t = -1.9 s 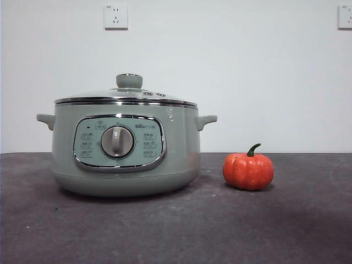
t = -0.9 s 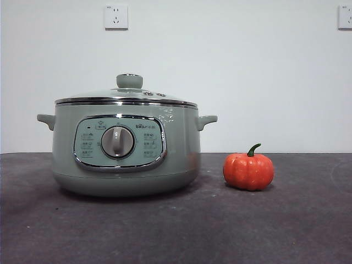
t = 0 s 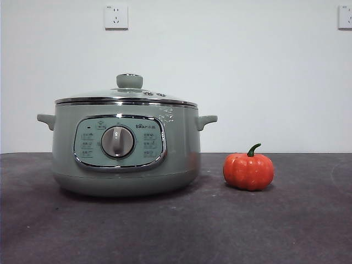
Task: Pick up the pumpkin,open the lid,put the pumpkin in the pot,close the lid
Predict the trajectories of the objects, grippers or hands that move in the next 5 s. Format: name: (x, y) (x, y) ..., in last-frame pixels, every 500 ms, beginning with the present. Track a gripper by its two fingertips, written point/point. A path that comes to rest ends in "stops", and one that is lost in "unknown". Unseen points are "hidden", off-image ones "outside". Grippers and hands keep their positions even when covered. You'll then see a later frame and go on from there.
orange pumpkin: (249, 170) (249, 170) (249, 170) (248, 170) (277, 75) (300, 4) (306, 0) (307, 1) (307, 1) (306, 2) (238, 25)
glass pot lid with knob: (127, 94) (127, 94) (127, 94) (127, 94) (127, 94) (127, 94) (127, 94) (127, 94) (127, 94) (123, 84) (75, 2)
left gripper: outside outside outside outside outside (62, 35)/(92, 15) (112, 67)/(145, 56) (117, 85)/(150, 78) (118, 87)/(142, 85) (114, 75)/(138, 73) outside
right gripper: outside (237, 107)/(278, 118) (228, 152)/(269, 155) (227, 169)/(267, 169) (254, 71)/(299, 77) (273, 2)/(322, 12) outside outside outside outside (216, 17)/(261, 35)

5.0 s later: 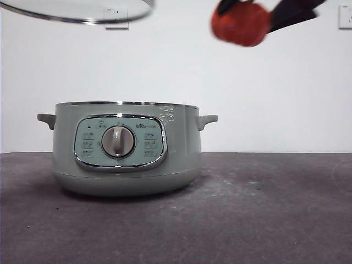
orange pumpkin: (241, 23) (164, 82) hidden hidden hidden hidden hidden hidden hidden hidden hidden
glass pot lid with knob: (75, 2) hidden hidden hidden hidden (79, 20) (106, 51) (119, 81) (122, 86) (127, 92) (127, 94)
left gripper: outside outside outside outside outside outside (108, 41)/(131, 42) (113, 64)/(136, 67) (116, 70)/(139, 72) (120, 81)/(143, 81) (119, 86)/(142, 86)
right gripper: (219, 14)/(264, 33) (142, 80)/(182, 86) (115, 130)/(152, 130) (111, 135)/(154, 132) (142, 75)/(184, 75) outside outside outside outside outside outside

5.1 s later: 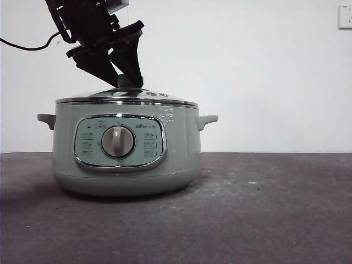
left gripper: (119, 87)/(141, 86) (118, 87)/(141, 86) (110, 89)/(144, 84) outside outside outside outside outside outside outside outside

